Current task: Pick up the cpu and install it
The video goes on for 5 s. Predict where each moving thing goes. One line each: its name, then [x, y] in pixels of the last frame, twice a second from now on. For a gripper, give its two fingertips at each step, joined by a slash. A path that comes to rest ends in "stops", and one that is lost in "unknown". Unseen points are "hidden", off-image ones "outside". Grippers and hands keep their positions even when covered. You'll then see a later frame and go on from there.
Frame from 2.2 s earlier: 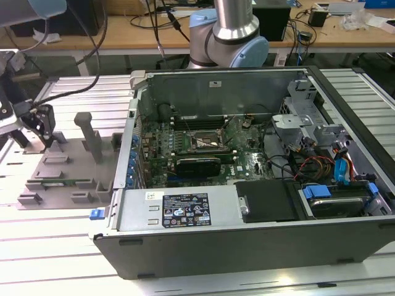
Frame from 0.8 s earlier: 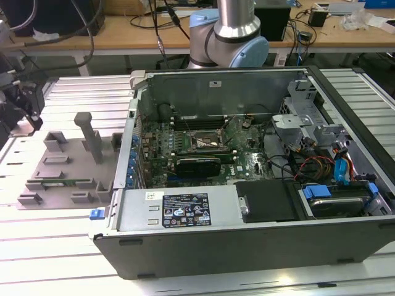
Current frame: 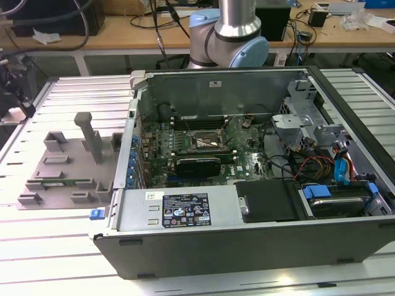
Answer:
silver square CPU chip: [14, 117] [7, 104] [1, 88] hidden hidden hidden hidden [2, 41] [13, 42] [29, 42] [49, 41]
gripper: [28, 112]/[4, 112] [22, 102]/outside [8, 79]/outside outside outside outside outside [16, 39]/outside [33, 39]/[2, 39] [52, 39]/[21, 39] [73, 39]/[43, 39]

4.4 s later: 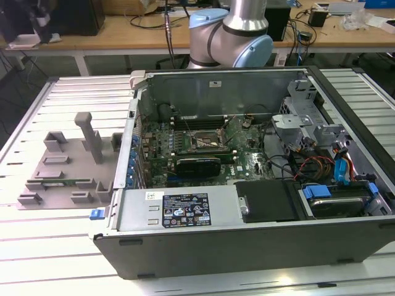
silver square CPU chip: [25, 42] [45, 42] [64, 41] [81, 40] [98, 40] [115, 39] [133, 39] [145, 45] [157, 51] [170, 57] [182, 64]
gripper: [48, 39]/[17, 39] [70, 39]/[40, 39] [85, 39]/[55, 39] [101, 39]/[71, 38] [119, 39]/[89, 38] [135, 38]/[106, 38] [153, 39]/[124, 38] [169, 46]/[140, 46] [180, 52]/[153, 52] [190, 58]/[163, 58] [198, 65]/[172, 65]

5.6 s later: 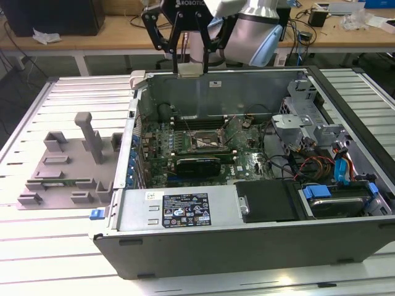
silver square CPU chip: [190, 70] [194, 76] [197, 82] [199, 88] [201, 93] [202, 98] [204, 102] [204, 106] [203, 109] [203, 112] [203, 115]
gripper: [205, 72]/[179, 72] [208, 78]/[184, 78] [210, 83]/[186, 83] [212, 90]/[188, 90] [213, 96]/[190, 96] [215, 100]/[192, 100] [217, 105]/[194, 105] [216, 109]/[194, 109] [215, 111]/[194, 111] [214, 113]/[193, 114] [213, 116]/[193, 116]

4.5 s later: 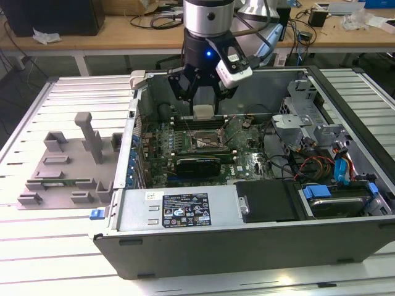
silver square CPU chip: [203, 112] [203, 115] [203, 117] [203, 120] [203, 122] stops
gripper: [214, 113]/[193, 114] [213, 116]/[193, 116] [212, 118]/[193, 118] [212, 121]/[193, 122] [215, 123]/[196, 124] stops

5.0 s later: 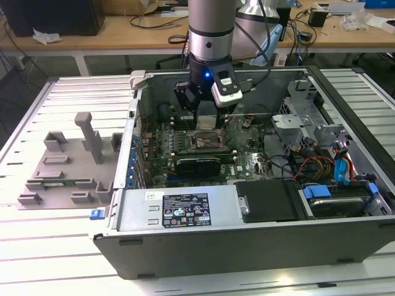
gripper: [216, 125]/[198, 123] [217, 125]/[198, 122] [217, 126]/[199, 121] [217, 127]/[200, 121] [217, 128]/[201, 120] [217, 129]/[202, 120] [217, 130]/[203, 120] [217, 131]/[204, 120] [216, 131]/[206, 120] stops

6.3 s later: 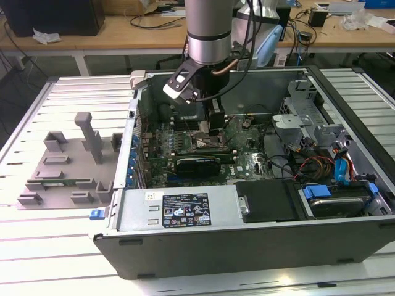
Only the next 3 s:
silver square CPU chip: [209, 126] [209, 127] [209, 128] [208, 130] [208, 131] [208, 133] [208, 135]
gripper: [213, 135]/[210, 122] [213, 136]/[210, 123] [213, 137]/[209, 124] [212, 137]/[209, 125] [212, 140]/[209, 127] [212, 141]/[209, 128] [211, 143]/[208, 130]

